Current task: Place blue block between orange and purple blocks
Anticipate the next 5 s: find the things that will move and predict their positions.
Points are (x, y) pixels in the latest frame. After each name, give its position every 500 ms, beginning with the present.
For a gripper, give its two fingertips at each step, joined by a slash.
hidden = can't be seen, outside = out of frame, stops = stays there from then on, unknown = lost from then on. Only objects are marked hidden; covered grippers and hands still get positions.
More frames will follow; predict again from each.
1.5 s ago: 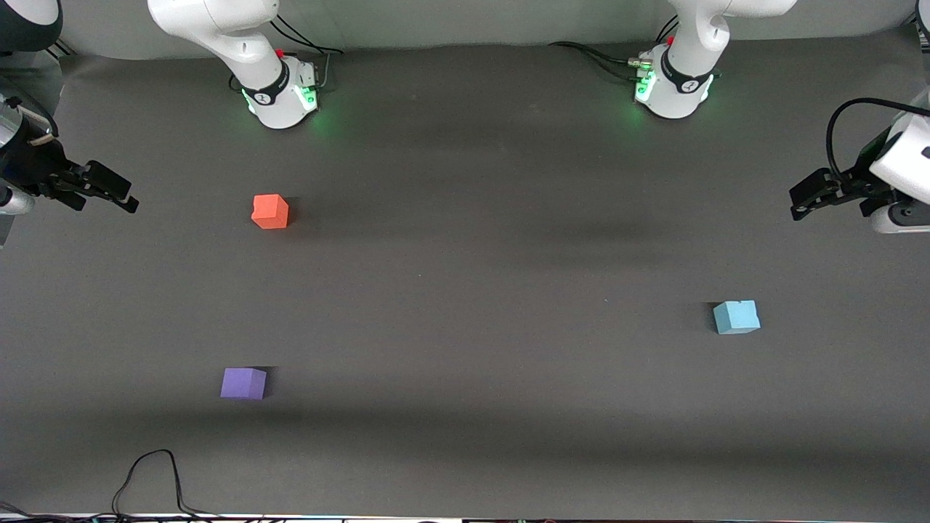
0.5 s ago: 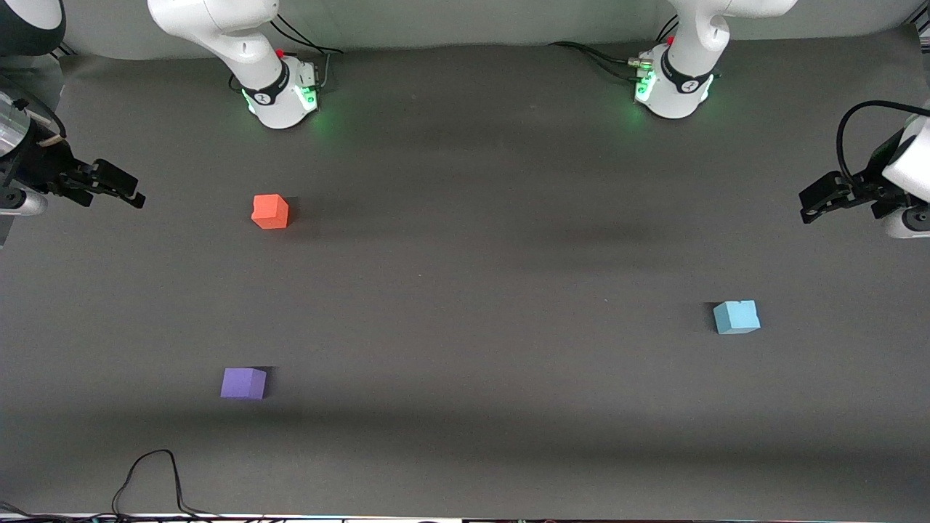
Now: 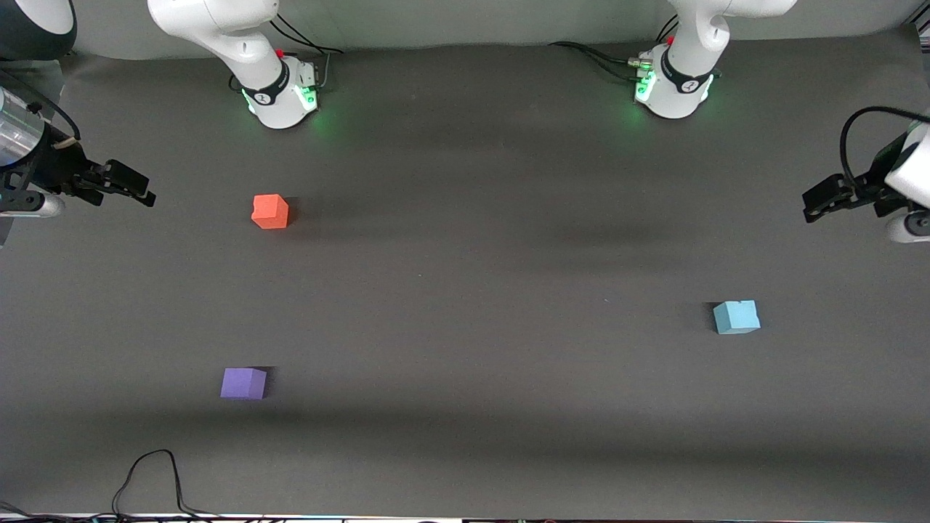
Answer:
light blue block: (737, 317) (737, 317) (737, 317) (737, 317) (737, 317) (757, 298) (802, 234) (694, 222) hidden hidden hidden
robot's left gripper: (809, 218)/(874, 212) (769, 267)/(822, 263) (749, 290)/(792, 286) (724, 307)/(762, 302) (720, 315)/(754, 311) (734, 302)/(759, 299) (817, 214)/(849, 211) (714, 197)/(745, 188) (530, 226)/(555, 213) (438, 248)/(459, 236) (425, 258)/(445, 247)
robot's right gripper: (103, 201)/(151, 202) (107, 202)/(155, 203) (110, 202)/(157, 204) (103, 207)/(151, 209) (87, 208)/(137, 210) (69, 206)/(121, 209) (54, 197)/(108, 201) (87, 233)/(135, 239) (74, 217)/(121, 221) (100, 220)/(150, 219) (153, 228)/(204, 221)

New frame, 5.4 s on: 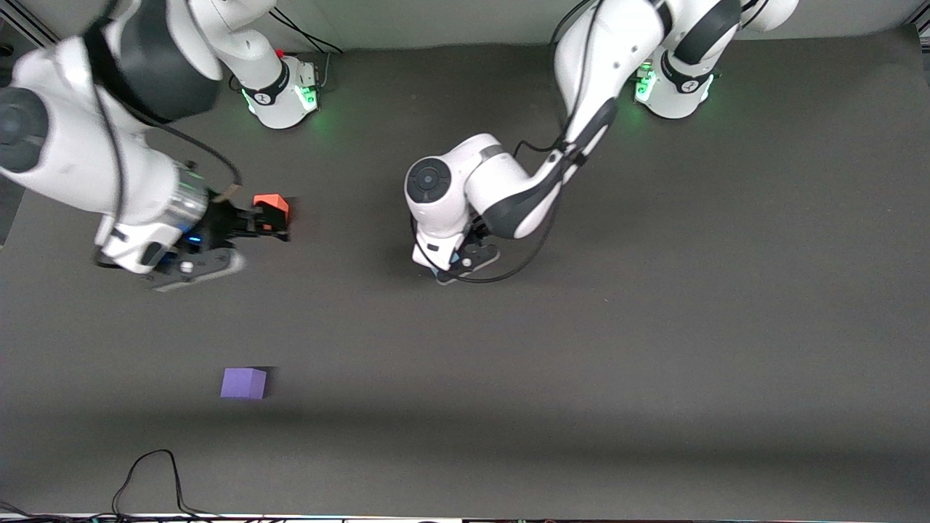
light blue block: (443, 261) (443, 261) hidden hidden hidden hidden (251, 304) (237, 301) (249, 295) stops
robot's left gripper: (439, 262)/(474, 244) (562, 269)/(609, 255) (723, 264)/(774, 253) (751, 241)/(808, 234) (772, 219)/(833, 214) (783, 210)/(846, 205) (771, 215)/(835, 212) (760, 216)/(822, 213) (756, 219)/(818, 217) (750, 225)/(810, 223) (750, 225)/(810, 223)
robot's right gripper: (232, 249)/(282, 236) (366, 274)/(409, 258) (434, 274)/(470, 257) (424, 273)/(456, 255) (424, 269)/(450, 255) (386, 280)/(410, 275) (251, 300)/(277, 302) (226, 295)/(247, 299) (239, 290)/(261, 293) (237, 292)/(264, 295) (204, 290)/(240, 293)

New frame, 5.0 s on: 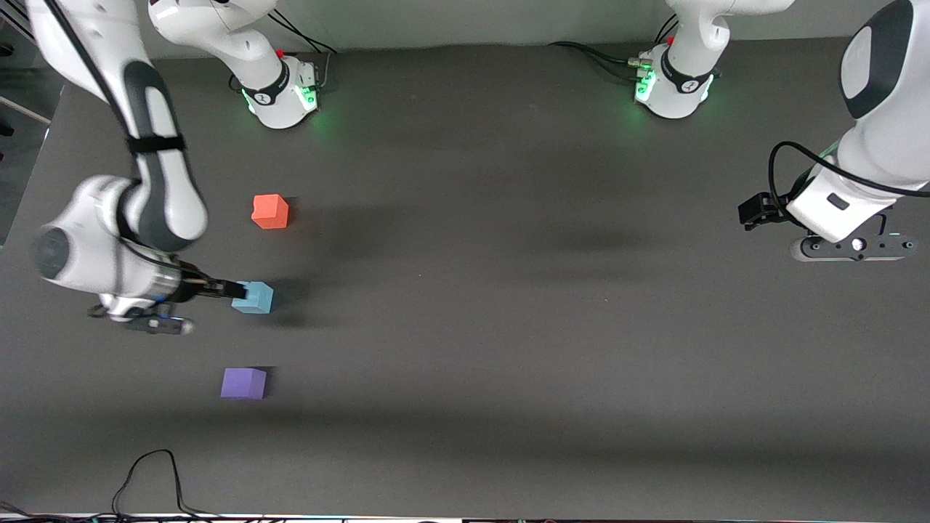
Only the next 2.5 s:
robot's left gripper: (749, 225)/(810, 223) (754, 222)/(815, 220) (761, 207)/(823, 205) stops
robot's right gripper: (206, 290)/(242, 294) (105, 258)/(150, 260) (47, 218)/(95, 221) (57, 213)/(107, 216) (64, 213)/(115, 216) (73, 214)/(125, 215)

